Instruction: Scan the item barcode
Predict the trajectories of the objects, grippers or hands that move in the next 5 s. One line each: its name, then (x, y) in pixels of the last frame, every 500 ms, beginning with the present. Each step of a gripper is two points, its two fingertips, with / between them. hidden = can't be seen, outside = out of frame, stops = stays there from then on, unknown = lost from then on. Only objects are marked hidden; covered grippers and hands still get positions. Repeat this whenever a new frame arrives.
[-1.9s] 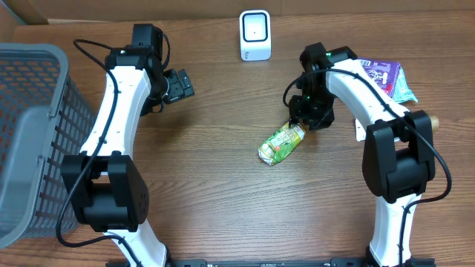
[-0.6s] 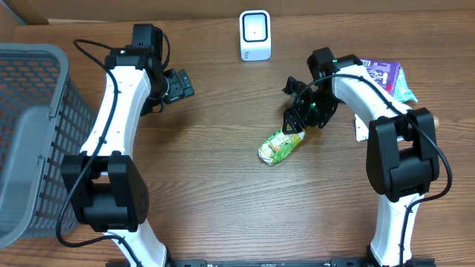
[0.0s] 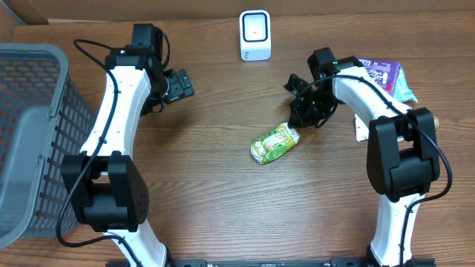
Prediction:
green snack pouch: (275, 143) (289, 115) (290, 118) (291, 121) (290, 123) (291, 121) (302, 107) (307, 111) (297, 120) (288, 125) (279, 130)
right gripper: (292, 125)/(296, 128) (307, 102)/(312, 105) (304, 107)/(312, 114) (300, 113)/(312, 122) (299, 127)/(312, 131) (299, 128)/(309, 131) (302, 118)/(314, 119) (291, 130)/(307, 132) (281, 139)/(299, 143) (268, 136)/(296, 140) (254, 131)/(292, 134)

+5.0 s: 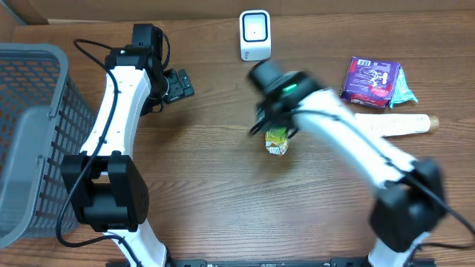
green snack pouch: (279, 130) (279, 130) (278, 130) (278, 125) (275, 105) (271, 80) (265, 41) (267, 10) (266, 6) (266, 11) (266, 16)
right gripper: (254, 131)/(292, 134) (280, 119)/(301, 135) (275, 136)/(278, 145) (279, 133)/(282, 140) (278, 116)/(280, 121) (274, 96)/(275, 100) (264, 59)/(265, 63) (259, 22)/(264, 25) (264, 15)/(272, 17) (267, 19)/(276, 21) (269, 24)/(279, 26)

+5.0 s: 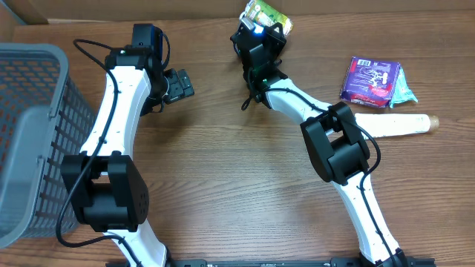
green snack pouch: (266, 16) (269, 20) hidden hidden hidden (382, 132) stops
right gripper: (269, 24)/(279, 26) (271, 27)/(280, 31) (313, 38)/(322, 43) (350, 60)/(360, 66) (363, 87)/(376, 95) (377, 113)/(393, 124) (392, 130)/(421, 134) (396, 140)/(436, 138) (381, 141)/(430, 135) (367, 141)/(417, 135) (357, 143)/(400, 141)

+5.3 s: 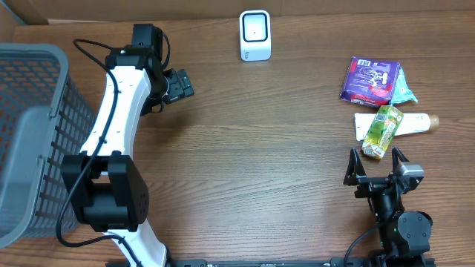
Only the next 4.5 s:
left gripper: (145, 112)/(191, 92) (142, 101)/(192, 88) (139, 90)/(194, 84) (136, 79)/(195, 80) (127, 129)/(180, 130) (137, 152)/(183, 156) stops

